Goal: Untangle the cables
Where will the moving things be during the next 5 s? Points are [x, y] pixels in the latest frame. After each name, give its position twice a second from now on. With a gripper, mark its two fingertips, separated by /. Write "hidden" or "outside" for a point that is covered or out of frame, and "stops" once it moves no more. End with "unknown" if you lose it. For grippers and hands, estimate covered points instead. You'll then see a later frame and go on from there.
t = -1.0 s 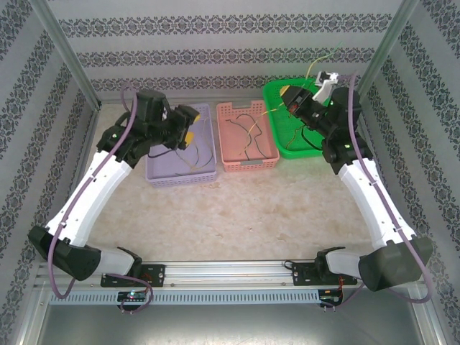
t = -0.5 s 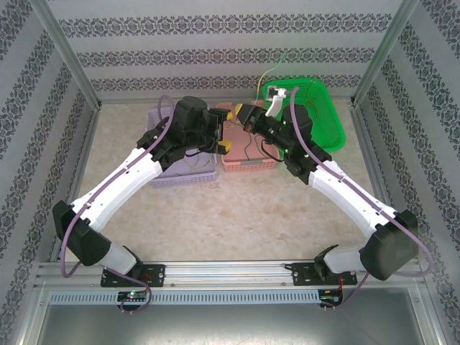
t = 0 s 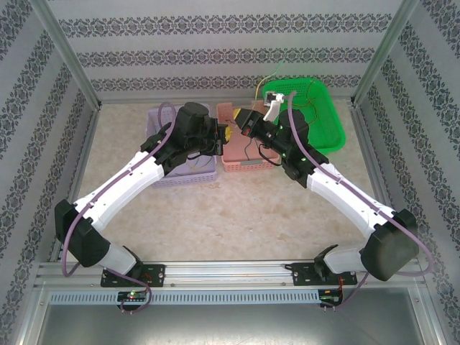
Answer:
yellow-green cable: [252, 101] [226, 104] [210, 112] [204, 124] [199, 134] [193, 143] [191, 146] [189, 147] [188, 148] stops
robot's left gripper: [229, 132]/[229, 131] [191, 126]/[191, 126] [193, 122]/[193, 122] [194, 132]/[194, 132] [200, 143]/[200, 143] [190, 124]/[197, 112] [195, 124]/[203, 119] [200, 122]/[200, 122] [190, 126]/[190, 126] [188, 138]/[188, 138] [179, 139]/[184, 129]
robot's right gripper: [236, 111]/[236, 111] [240, 111]/[250, 115] [241, 120]/[252, 125] [213, 113]/[221, 118] [209, 115]/[210, 115] [204, 129]/[204, 129] [199, 135]/[199, 135] [199, 136]/[199, 136] [216, 130]/[225, 130] [238, 139]/[248, 139] [248, 142]/[259, 142]

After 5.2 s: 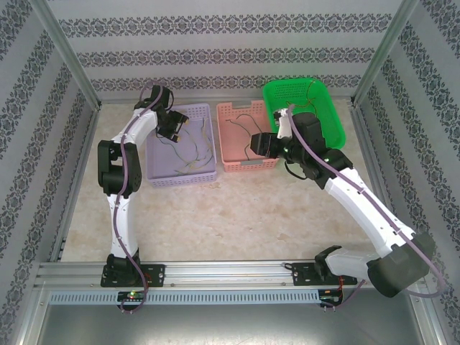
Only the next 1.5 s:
yellow-green cable: [184, 150] [184, 150] [184, 150] [186, 141]
purple plastic basket: [181, 144] [181, 144] [181, 144] [183, 135]
yellow-green cable: [201, 155] [201, 155] [201, 155] [203, 145]
robot's left gripper: [179, 137]/[185, 125] [157, 126]/[172, 105] [111, 188]/[138, 178] [128, 173]/[153, 170]
robot's right gripper: [252, 140]/[263, 141] [281, 138]/[306, 145] [312, 174]/[339, 178] [303, 158]/[327, 161]

